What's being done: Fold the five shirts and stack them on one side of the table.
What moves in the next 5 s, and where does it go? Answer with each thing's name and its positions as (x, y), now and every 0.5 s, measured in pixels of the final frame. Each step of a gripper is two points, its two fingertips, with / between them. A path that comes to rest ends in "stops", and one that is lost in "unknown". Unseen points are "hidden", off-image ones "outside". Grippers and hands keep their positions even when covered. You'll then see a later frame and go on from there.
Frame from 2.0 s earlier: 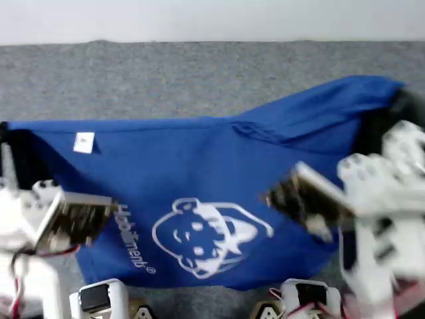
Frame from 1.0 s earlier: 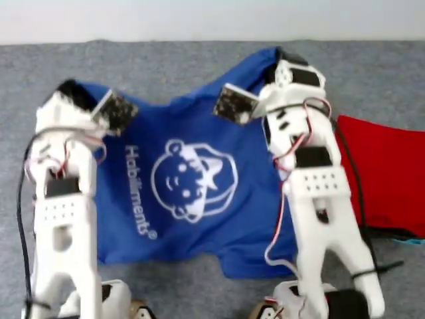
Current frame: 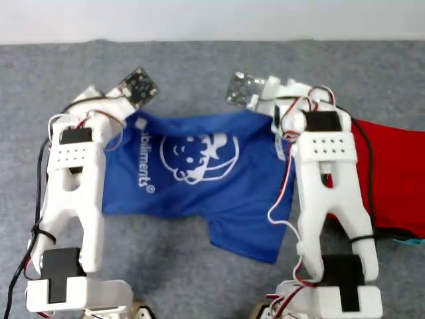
blue T-shirt: (197, 171) (198, 176) (199, 181) (199, 185) stops
left gripper: (105, 122)/(110, 125) (101, 146)/(106, 149) (97, 171)/(102, 172) (92, 195)/(98, 196) (79, 186)/(93, 190) (89, 177)/(103, 180) (96, 188)/(105, 189) (78, 182)/(86, 183) (117, 185)/(125, 189) (171, 191)/(181, 199) (213, 214)/(222, 228)
right gripper: (286, 120)/(281, 123) (286, 150)/(280, 153) (285, 180)/(280, 183) (285, 211)/(280, 213) (287, 191)/(276, 196) (278, 175)/(267, 179) (269, 169)/(262, 172) (266, 167)/(259, 170) (297, 170)/(290, 173) (337, 175)/(329, 176) (365, 184)/(358, 185)

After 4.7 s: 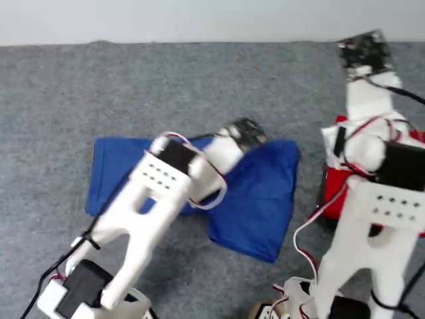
blue T-shirt: (200, 185) (200, 185) (199, 184) (197, 182) (196, 180) (194, 178) (192, 175) stops
left gripper: (193, 194)/(203, 203) (226, 227)/(234, 244) (233, 226)/(239, 240) (233, 215)/(238, 225) (232, 205)/(236, 210) (225, 190)/(229, 194) (216, 174)/(220, 177) (209, 166)/(216, 172) (199, 169)/(212, 177) (183, 167)/(196, 175) (121, 168)/(143, 170)
right gripper: (353, 177)/(345, 177) (373, 190)/(366, 190) (377, 192)/(370, 192) stops

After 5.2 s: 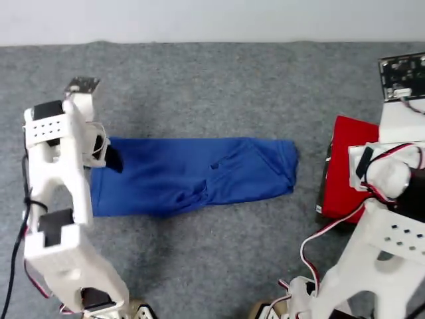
blue T-shirt: (191, 174) (191, 174) (181, 174) (172, 171) (163, 168) (163, 166) (193, 170) stops
left gripper: (94, 172)/(121, 171) (94, 181)/(125, 180) (100, 175)/(106, 175) (112, 161)/(119, 162) (125, 147)/(131, 149) (148, 139)/(154, 141) (202, 152)/(207, 155) (188, 149)/(197, 154) (176, 158)/(185, 161) (168, 161)/(176, 163) (153, 151)/(160, 152)
right gripper: (376, 192)/(369, 192) (376, 192)/(369, 192) (376, 192)/(369, 192) (376, 192)/(369, 192) (376, 192)/(369, 192) (376, 192)/(369, 192) (376, 192)/(369, 192) (373, 197)/(366, 197) (369, 203)/(362, 203) stops

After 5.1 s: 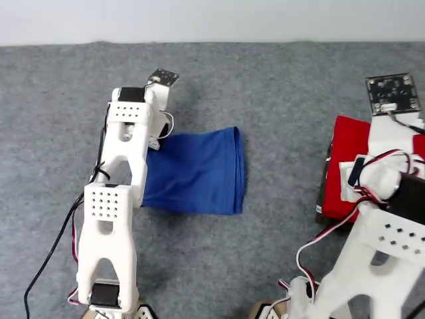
left gripper: (150, 149)/(157, 150) (124, 135)/(131, 136) (88, 138)/(95, 138) (35, 171)/(42, 170) (23, 182)/(30, 180) (23, 182)/(30, 180) (23, 182)/(30, 180) (23, 182)/(30, 180) outside outside outside
right gripper: (367, 204)/(360, 204) (343, 191)/(336, 192) (296, 179)/(288, 181) (226, 181)/(219, 184) (222, 186)/(216, 189) (234, 160)/(227, 162) (235, 147)/(229, 149) (225, 175)/(219, 177) (195, 189)/(188, 193) (164, 192)/(157, 196) (164, 191)/(157, 195)

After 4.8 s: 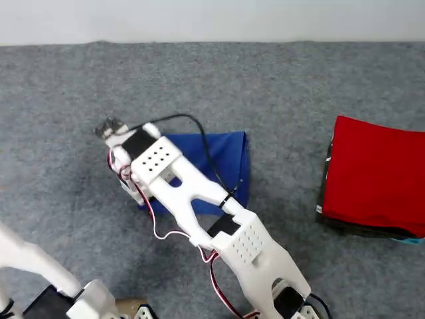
blue T-shirt: (195, 173) (195, 173) (195, 173) (198, 173) (207, 175) (220, 172) (237, 159) (238, 156) stops
right gripper: (151, 197)/(145, 201) (182, 182)/(175, 185) (203, 183)/(196, 185) (220, 183)/(213, 184) (232, 180)/(225, 181) (248, 174)/(242, 176) (267, 161)/(261, 165) (265, 159)/(257, 161) (263, 164)/(250, 160) (263, 169)/(246, 160) (261, 165)/(251, 160)

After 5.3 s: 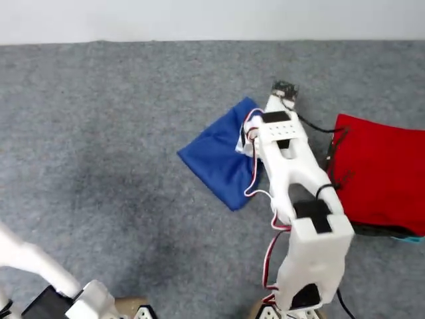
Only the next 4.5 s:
blue T-shirt: (240, 154) (281, 150) (334, 148) (374, 150) (377, 148) (364, 141) (379, 159) (384, 168) (383, 170) (382, 171)
right gripper: (260, 162)/(254, 159) (293, 160)/(287, 159) (336, 163)/(329, 163) (377, 164)/(370, 165) (384, 165)/(378, 166) (373, 164)/(366, 166) (401, 172)/(394, 173) (407, 172)/(396, 173) (375, 178)/(363, 180) (355, 174)/(346, 177)

